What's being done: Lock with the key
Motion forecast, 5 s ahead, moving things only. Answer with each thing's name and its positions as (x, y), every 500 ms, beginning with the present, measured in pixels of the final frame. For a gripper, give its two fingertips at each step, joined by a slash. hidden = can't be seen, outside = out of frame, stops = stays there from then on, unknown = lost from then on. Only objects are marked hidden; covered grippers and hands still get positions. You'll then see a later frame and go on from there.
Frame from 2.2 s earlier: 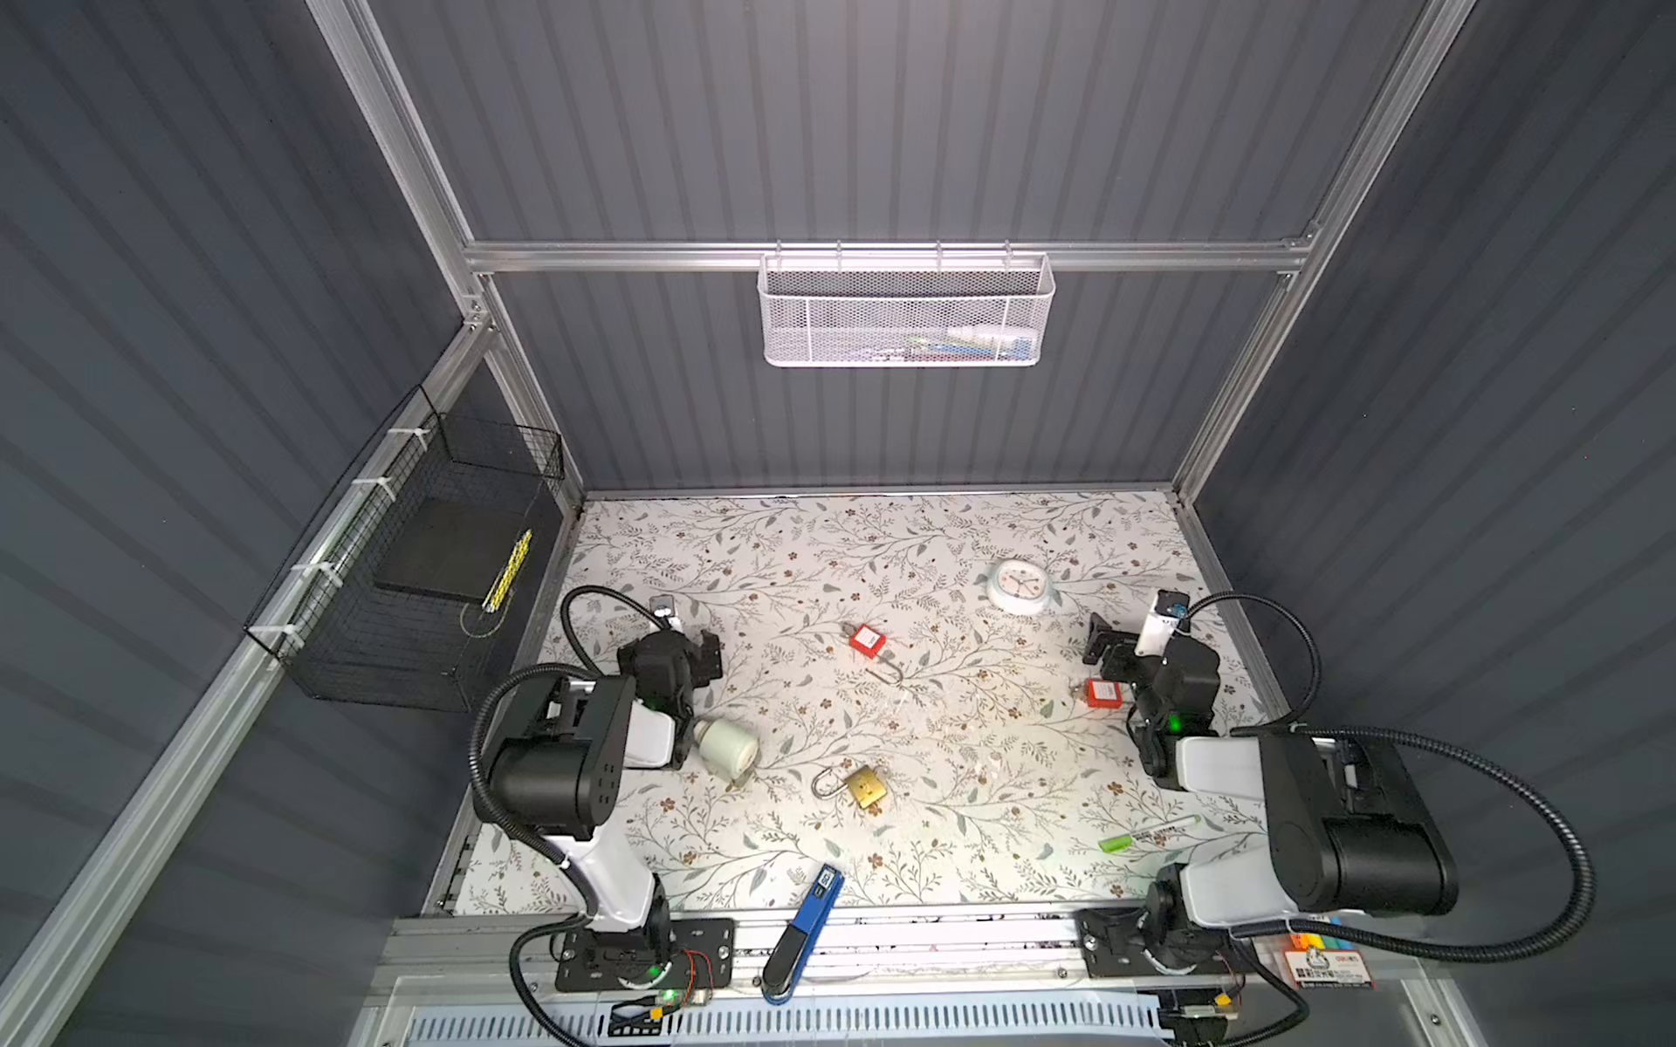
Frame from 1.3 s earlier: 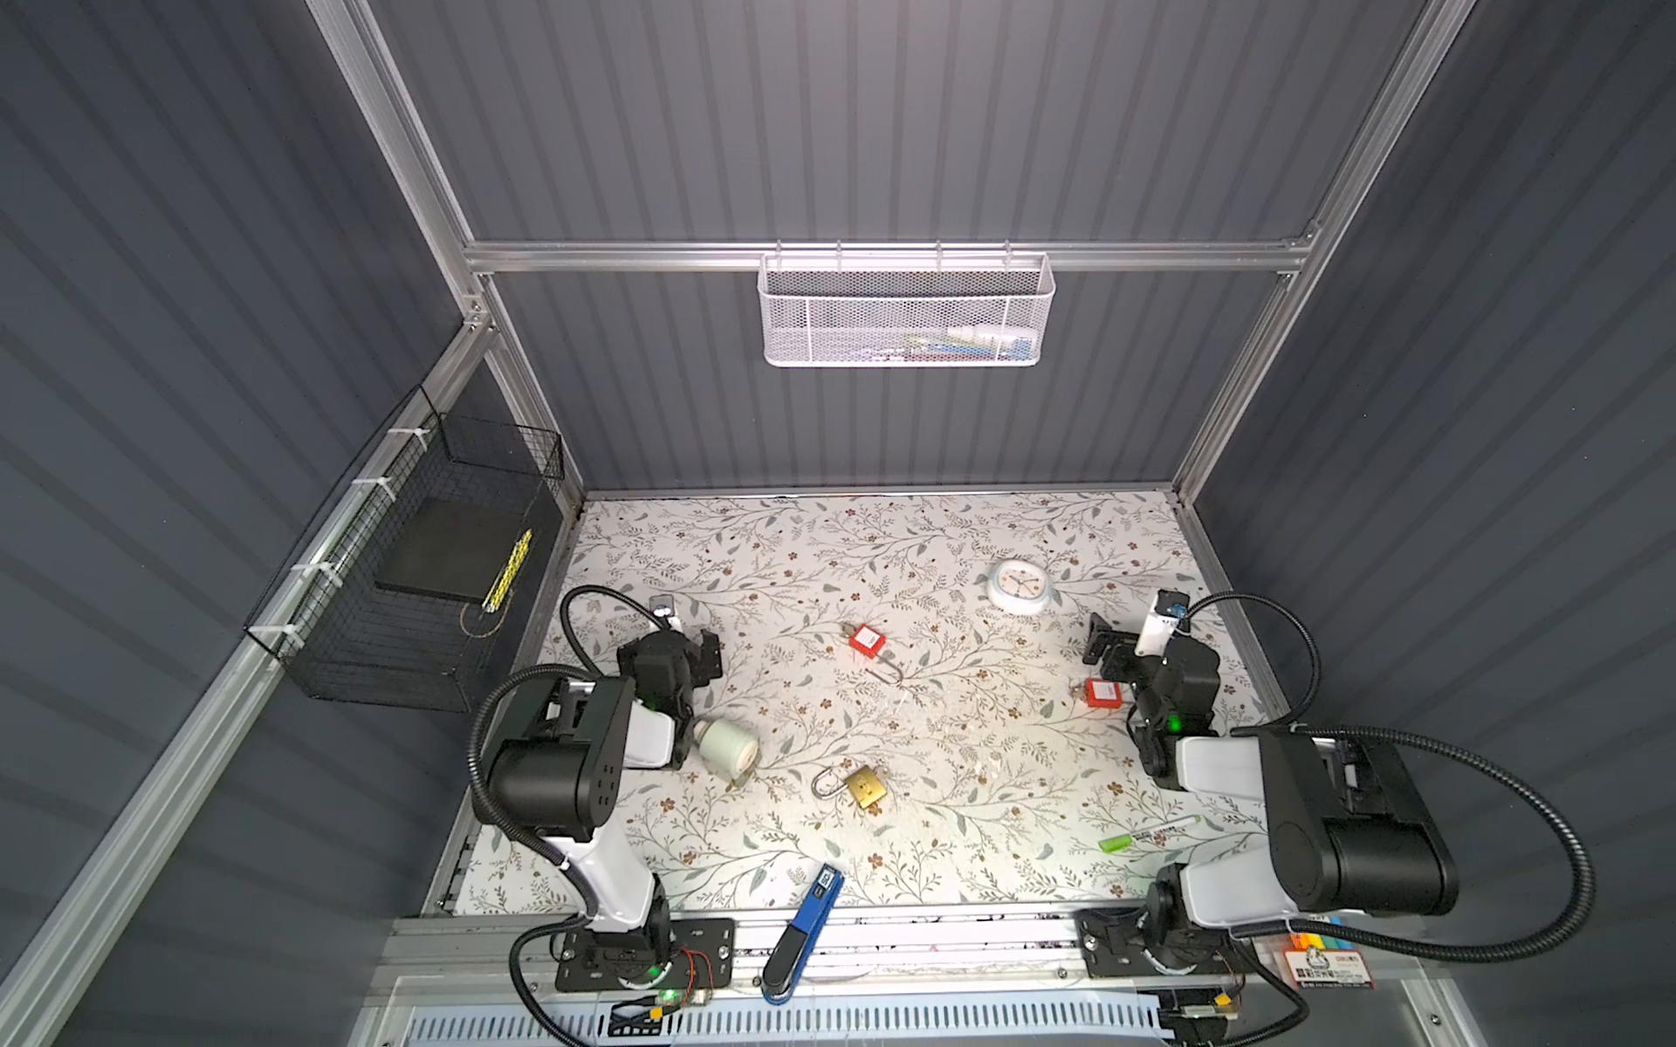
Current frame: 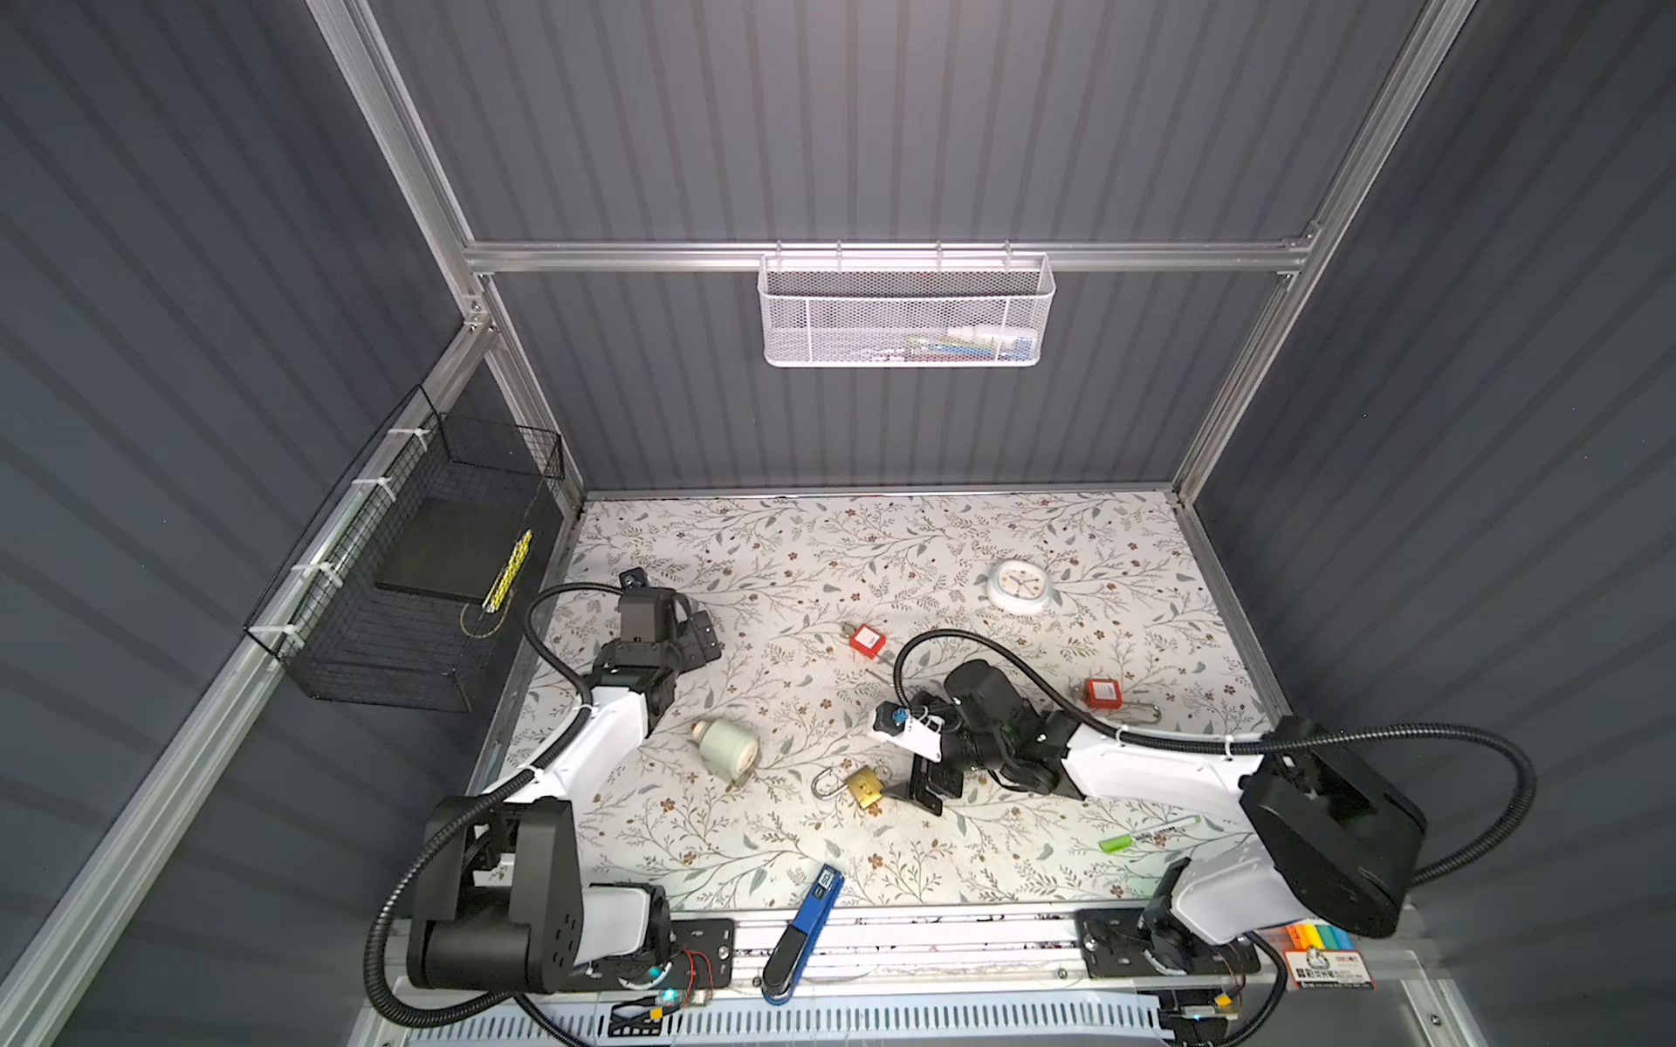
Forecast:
brass padlock: (856, 783) (856, 781) (854, 774) (855, 772) (863, 760) (878, 710) (884, 651) (876, 630) (872, 618) (865, 590) (860, 569)
small silver key: (885, 801) (885, 801) hidden hidden hidden hidden hidden hidden hidden (888, 605) (886, 581)
robot's left gripper: (639, 648)/(701, 627) (637, 651)/(700, 630) (637, 655)/(701, 634) (644, 659)/(706, 635) (663, 656)/(720, 630) (740, 639)/(782, 621) (834, 640)/(863, 629) (870, 634)/(876, 631) (870, 629)/(876, 626) (853, 578)/(858, 574) (859, 571)/(862, 567)
robot's right gripper: (882, 786)/(892, 720) (874, 797)/(880, 732) (851, 789)/(855, 726) (858, 797)/(861, 748) (856, 787)/(859, 756) (881, 708)/(894, 684) (874, 668)/(888, 646) (866, 649)/(880, 627) (869, 640)/(898, 600) (917, 561)/(931, 568) (890, 563)/(891, 574)

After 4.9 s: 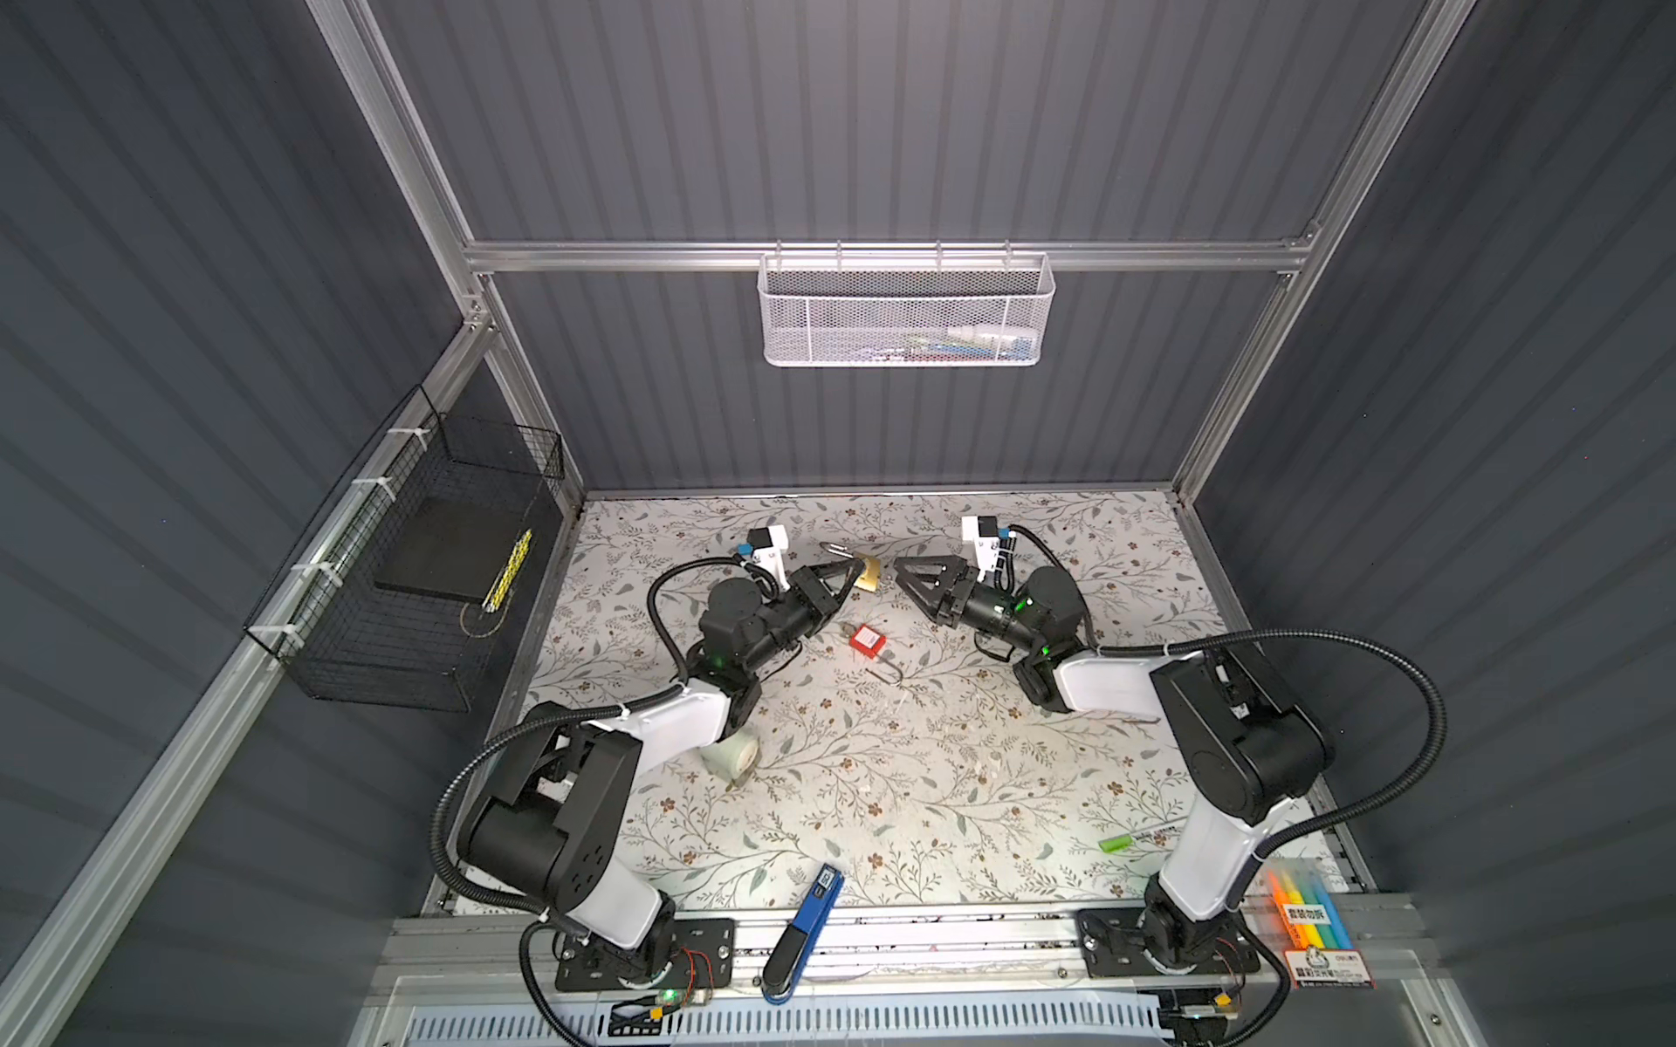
robot's left gripper: (858, 568)/(860, 563) (863, 565)/(865, 561) (864, 563)/(866, 558) (852, 563)/(864, 546) (799, 559)/(813, 540) (819, 562)/(829, 545) (821, 561)/(829, 545) (829, 566)/(833, 558) (828, 566)/(833, 557) (830, 565)/(831, 564) (831, 552)/(832, 551)
robot's right gripper: (897, 565)/(898, 577) (877, 560)/(874, 572) (873, 567)/(872, 571) (871, 570)/(870, 573) (877, 581)/(876, 584) (862, 597)/(861, 600) (862, 584)/(860, 587) (866, 576)/(865, 579) (867, 580)/(866, 583) (868, 579)/(867, 582) (866, 565)/(865, 568)

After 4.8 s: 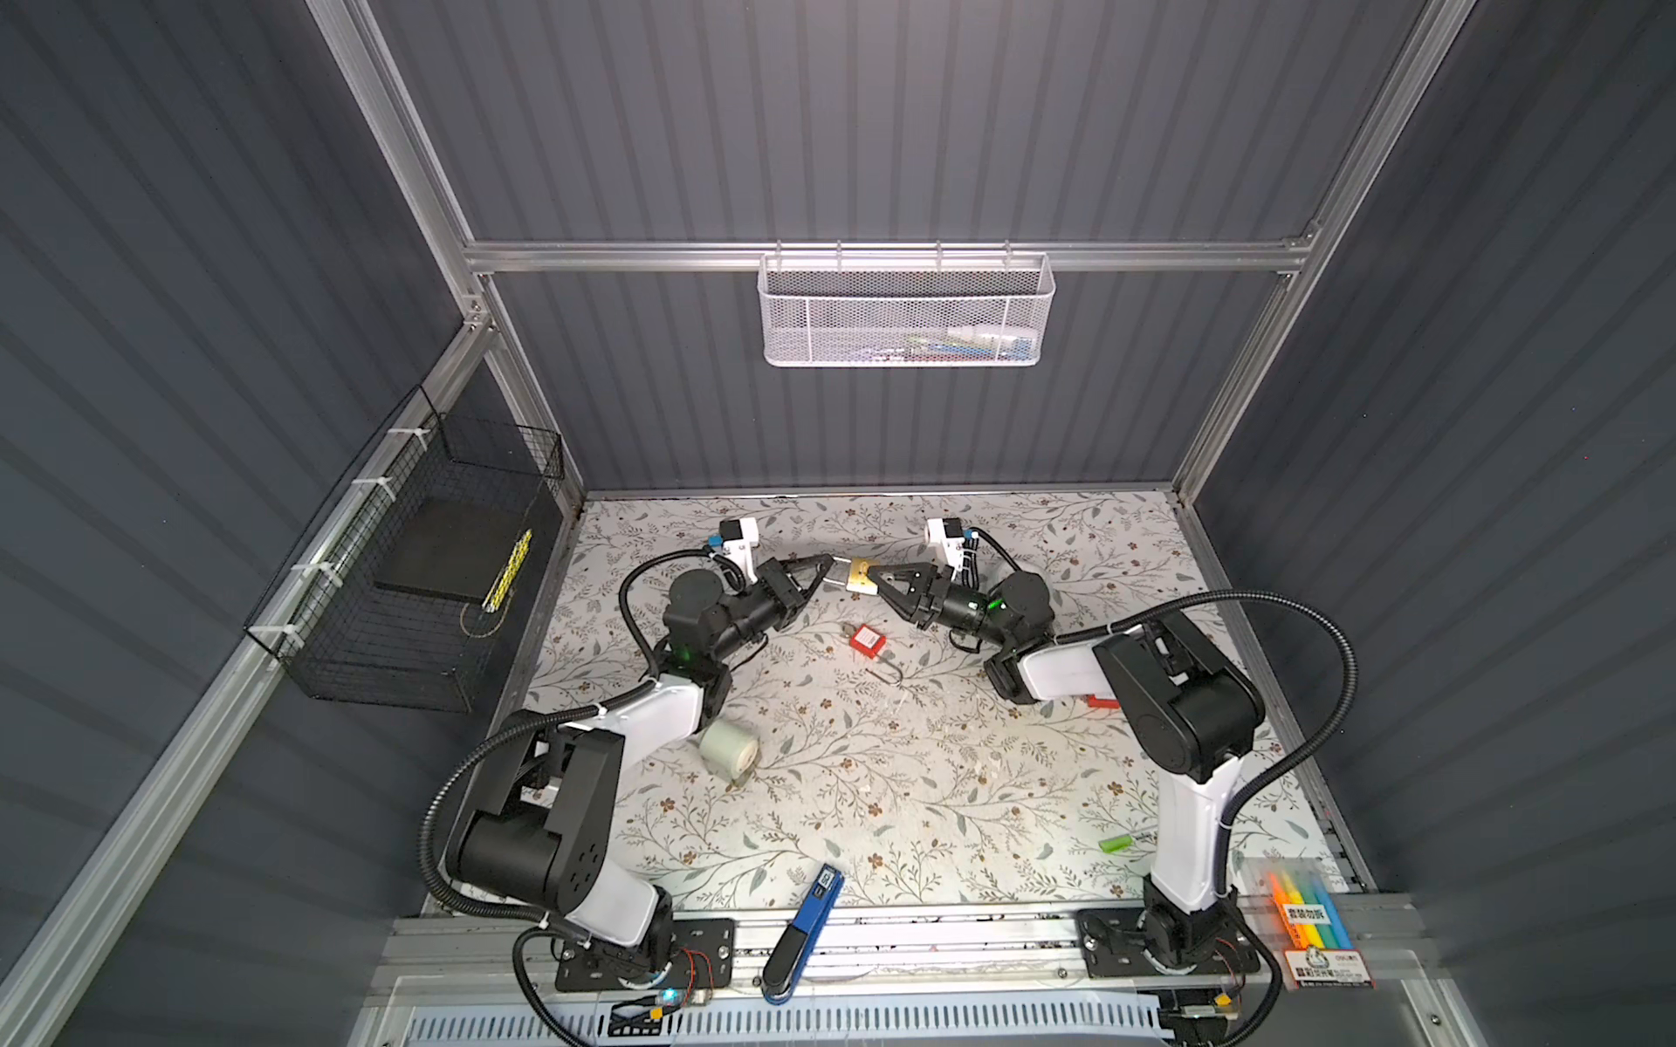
brass padlock: (856, 576) (854, 558) (854, 546) (854, 540) (854, 533) (857, 530) (862, 527) (866, 539) (877, 544) stops
robot's left gripper: (832, 562)/(833, 560) (831, 545)/(832, 544) (833, 535)/(833, 533) (835, 529)/(836, 527) (838, 523)/(838, 522) (847, 515)/(848, 513) (853, 515)/(854, 513) (837, 555)/(849, 541) stops
robot's right gripper: (868, 576)/(866, 578) (864, 559)/(863, 562) (864, 546)/(863, 549) (866, 539)/(866, 540) (864, 533)/(862, 537) (868, 527)/(866, 530) (877, 528)/(876, 531) (892, 536)/(891, 538) stops

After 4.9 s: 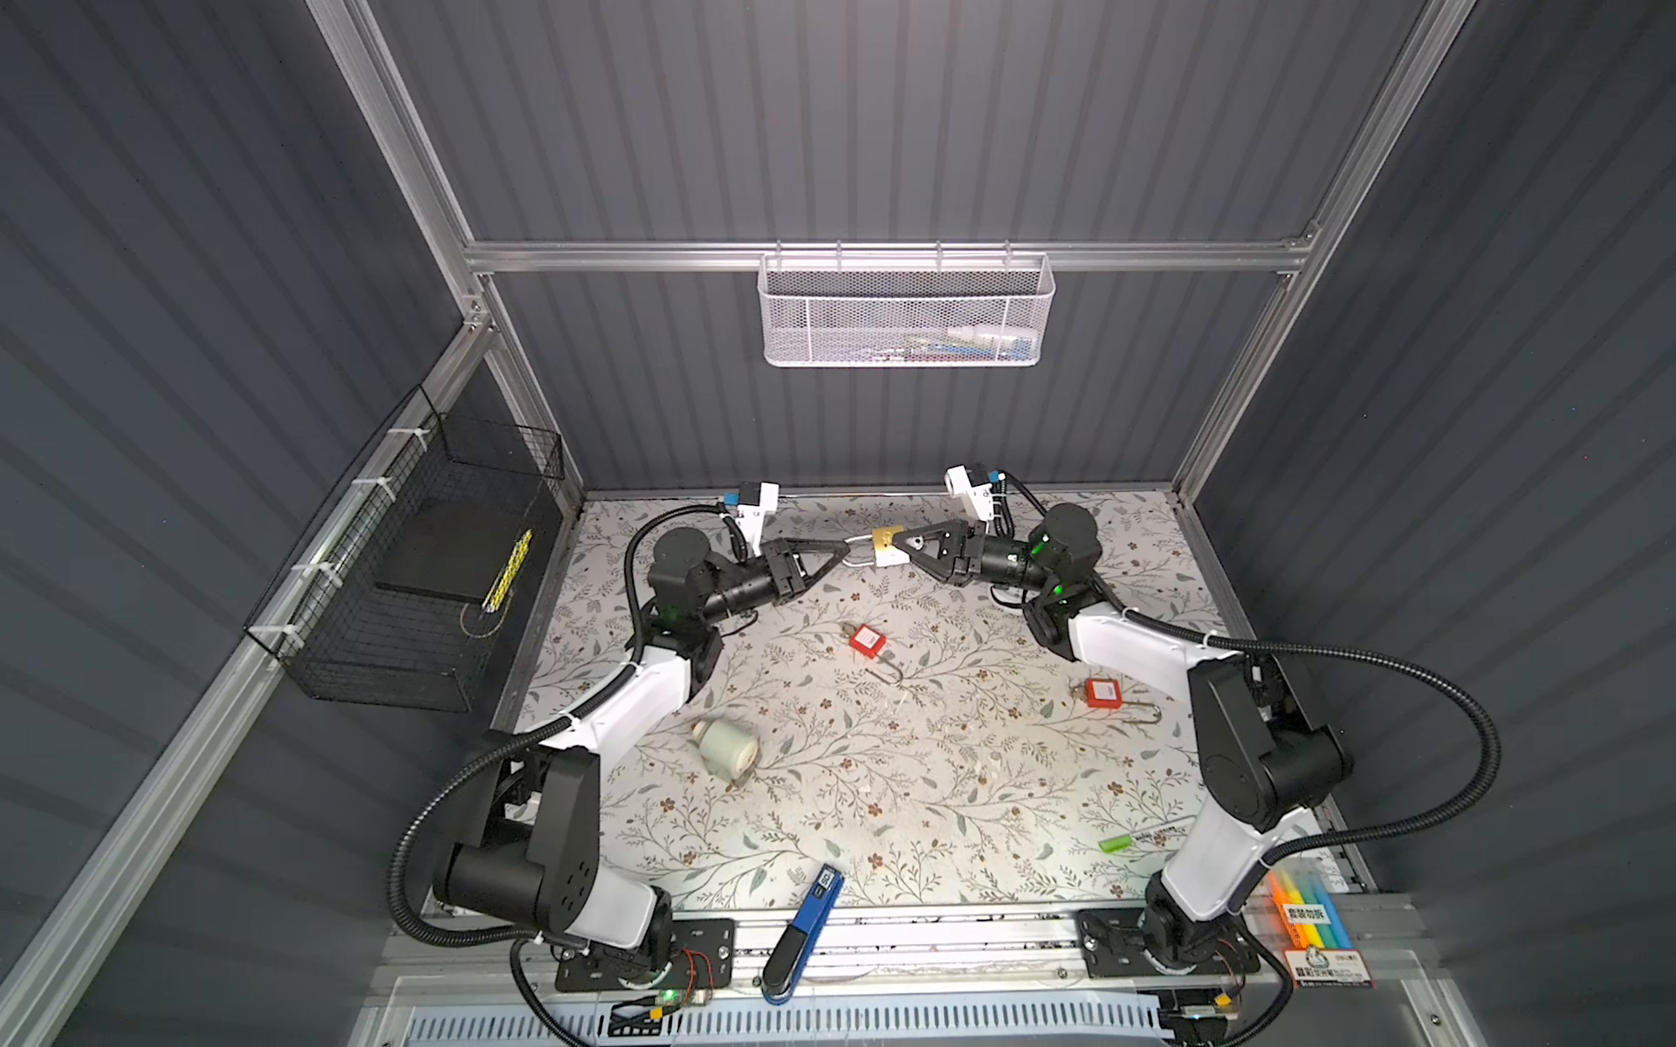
robot's left gripper: (843, 550)/(846, 547) (844, 551)/(845, 550) (849, 544)/(850, 544) (858, 531)/(859, 531) (868, 518)/(869, 518) (866, 527)/(867, 527) (867, 515)/(868, 514) (862, 526)/(863, 526) stops
robot's right gripper: (894, 543)/(893, 545) (894, 544)/(893, 547) (892, 540)/(890, 543) (895, 528)/(894, 530) (902, 524)/(901, 524) (899, 532)/(899, 531) (894, 522)/(893, 523) (911, 561)/(903, 561) (927, 560)/(921, 559) (918, 545)/(913, 547) (903, 549)/(896, 551)

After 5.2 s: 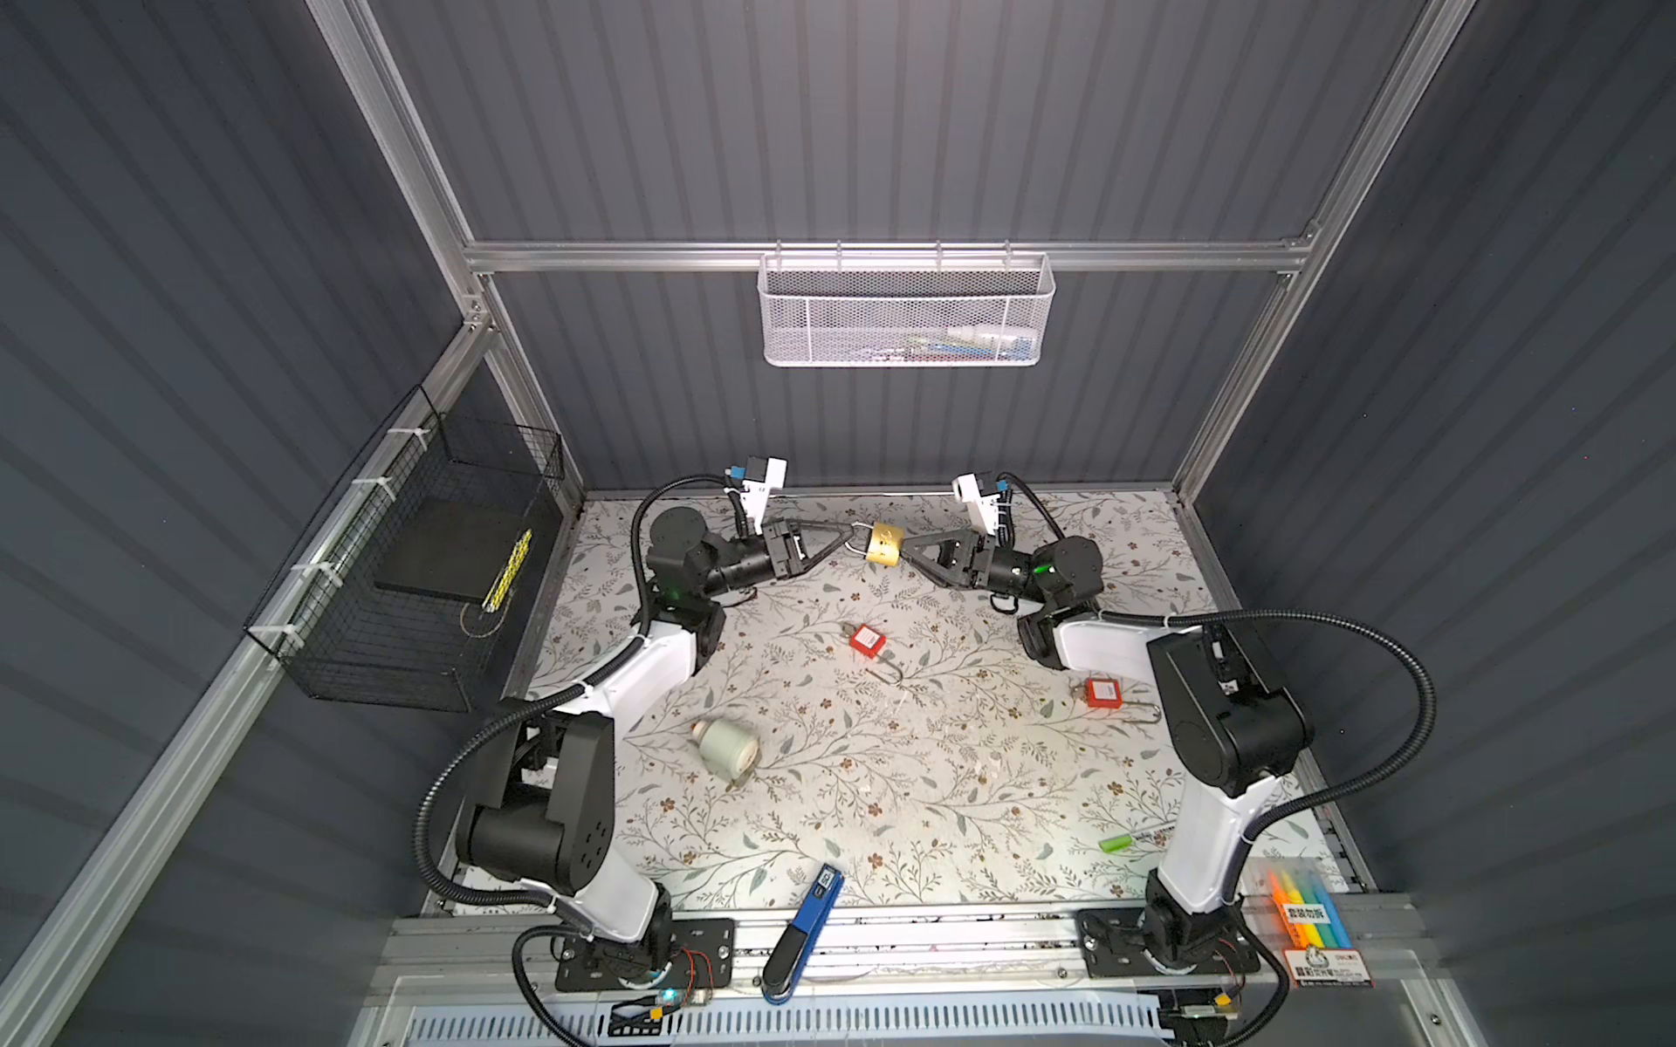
brass padlock: (877, 542) (878, 542) (882, 540) (873, 539) (848, 531) (838, 639) (862, 712) stops
small silver key: (906, 547) (907, 547) (910, 545) (918, 552) (927, 563) (948, 599) (943, 644) (936, 676) (928, 696) stops
robot's left gripper: (851, 530)/(851, 530) (851, 529)/(851, 528) (850, 527)/(851, 526) (847, 536)/(847, 535) (819, 526)/(820, 525) (825, 622)/(827, 622) (855, 690)/(857, 690) (852, 704)/(854, 704) (846, 701)/(862, 702) (854, 685)/(870, 686) (827, 703)/(857, 701)
robot's right gripper: (902, 551)/(897, 552) (902, 552)/(899, 552) (905, 554)/(905, 554) (912, 565)/(911, 565) (932, 572)/(932, 572) (955, 608)/(955, 608) (951, 647)/(951, 647) (945, 685)/(945, 685) (936, 704)/(936, 705) stops

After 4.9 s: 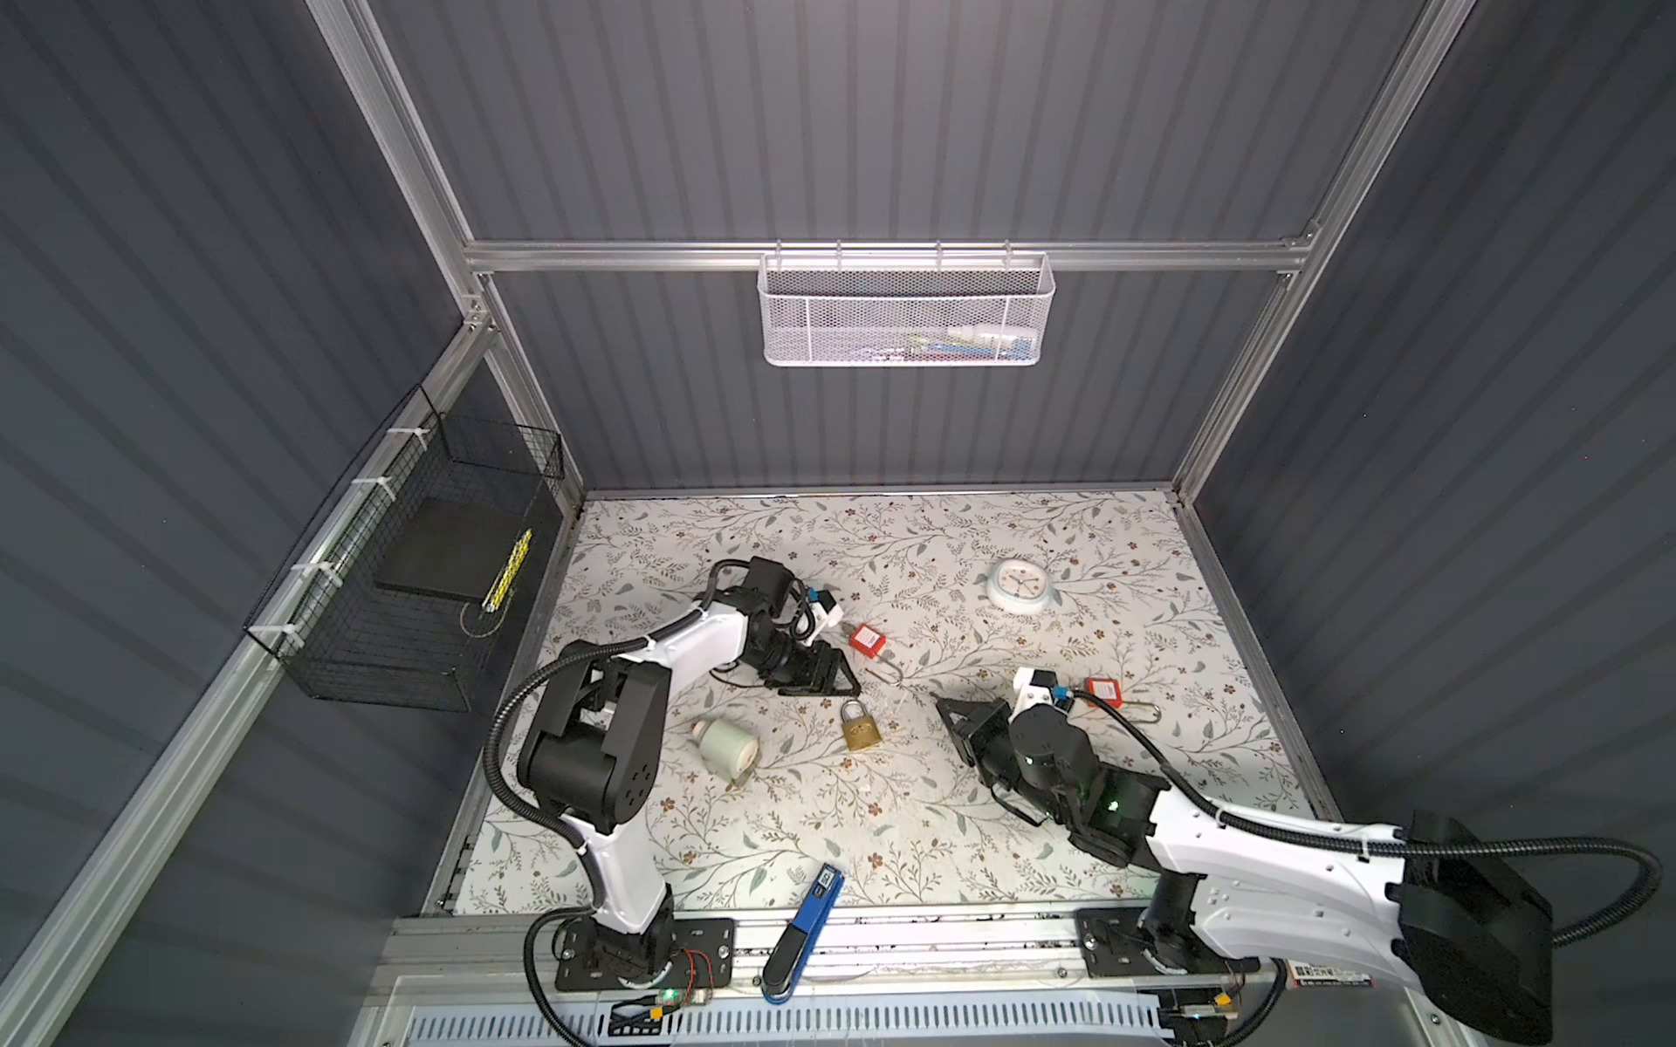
robot's left gripper: (831, 693)/(859, 693) (830, 714)/(861, 710) (843, 722)/(873, 718) (846, 716)/(876, 712) (848, 712)/(877, 709) (850, 707)/(879, 704) (851, 656)/(882, 655) (845, 645)/(877, 645) (837, 644)/(869, 642) (832, 651)/(863, 648) (828, 656)/(859, 653)
robot's right gripper: (939, 700)/(939, 701) (941, 701)/(941, 702) (944, 703)/(944, 704) (946, 705)/(946, 705) (942, 706)/(942, 706) (939, 712)/(939, 712) (920, 724)/(920, 725) (898, 730)/(899, 730) (893, 727)/(893, 727) (888, 718)/(888, 718) (890, 721)/(894, 737)

